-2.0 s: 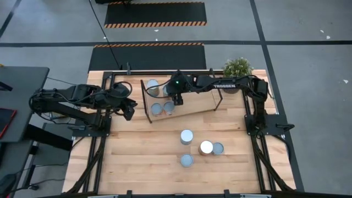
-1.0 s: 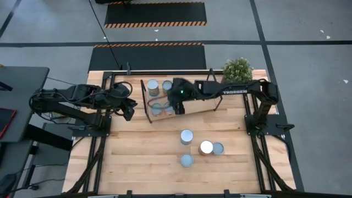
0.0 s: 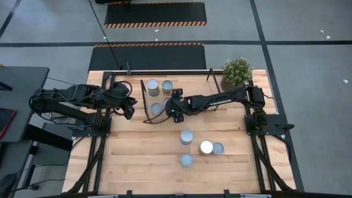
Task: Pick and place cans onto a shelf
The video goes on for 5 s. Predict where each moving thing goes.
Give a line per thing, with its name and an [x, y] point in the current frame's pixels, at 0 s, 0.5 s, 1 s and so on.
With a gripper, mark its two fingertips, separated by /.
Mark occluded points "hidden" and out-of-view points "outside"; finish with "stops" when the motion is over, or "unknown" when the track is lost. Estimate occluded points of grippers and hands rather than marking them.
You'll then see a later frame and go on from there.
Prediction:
short can with pale label: [157, 110] [156, 110] [156, 106] [155, 103] stops
tall can with teal label: [186, 137] [186, 137] [186, 137] [186, 137] [186, 137] [186, 137] [186, 137] [186, 137] [186, 137] [186, 137] [186, 122]
robot's right gripper: [172, 109]/[172, 98] [161, 118]/[160, 106] [157, 116]/[156, 105] [159, 106]/[158, 96] [165, 111]/[164, 100] [169, 104]/[169, 93] [170, 118]/[172, 106] [176, 134]/[181, 122] [179, 139]/[185, 127] [183, 143]/[188, 131] [183, 131]/[188, 122]

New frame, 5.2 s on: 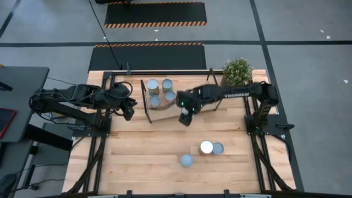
tall can with teal label: [186, 112] [187, 93] [187, 92] [185, 98] [183, 99] [183, 100] [183, 100] [183, 100] [183, 100] [185, 100] [185, 100]
robot's right gripper: [183, 120]/[189, 110] [183, 95]/[189, 87] [186, 97]/[193, 89] [181, 101]/[189, 94] [178, 101]/[186, 94] [176, 98]/[184, 88] [171, 100]/[177, 89] [167, 110]/[168, 96] [168, 111]/[168, 98] [169, 115]/[169, 102] [169, 115]/[170, 102]

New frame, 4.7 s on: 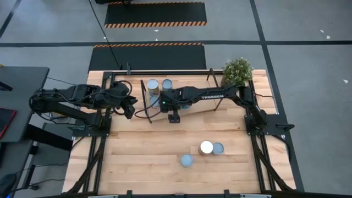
robot's right gripper: [169, 117]/[169, 104] [169, 111]/[171, 98] [176, 101]/[179, 87] [180, 116]/[183, 102] [180, 117]/[183, 104] [183, 130]/[183, 117] [193, 141]/[192, 128] [193, 144]/[191, 130] [203, 141]/[203, 127] [205, 140]/[205, 125] [218, 147]/[216, 132]

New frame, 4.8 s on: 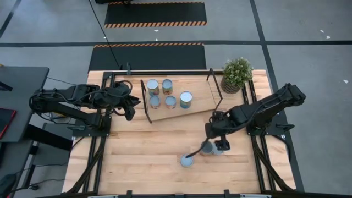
tall can with orange label: [206, 148] [206, 148] [206, 148] hidden hidden [199, 96] [192, 91] [186, 86] [180, 83] stops
robot's right gripper: [215, 143]/[213, 128] [214, 153]/[211, 138] [208, 157]/[205, 142] [204, 153]/[202, 140] [200, 128]/[198, 116] [199, 102]/[198, 91] [191, 94]/[191, 83] [186, 82]/[187, 72] [177, 86]/[181, 77] stops

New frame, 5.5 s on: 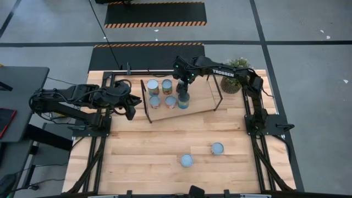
robot's right gripper: [179, 90]/[183, 81] [177, 91]/[181, 82] [176, 85]/[180, 75] [170, 107]/[169, 94] [181, 121]/[180, 109] [196, 143]/[192, 130] [196, 159]/[193, 146] [193, 163]/[189, 150] [189, 166]/[186, 153] stops

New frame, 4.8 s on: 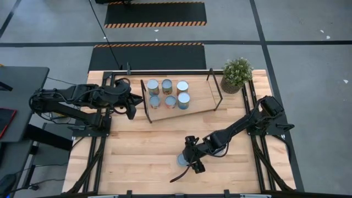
short can with silver lid: [183, 160] [183, 160] [183, 160] [182, 159] [181, 156] [179, 150] [181, 136] [188, 118] [193, 109] [198, 101] [198, 101]
robot's right gripper: [187, 166]/[183, 153] [187, 167]/[183, 153] [187, 167]/[183, 153] [184, 166]/[180, 153] [182, 164]/[179, 151] [179, 158]/[177, 146] [178, 143]/[178, 132] [191, 121]/[193, 110] [197, 106]/[200, 96] stops

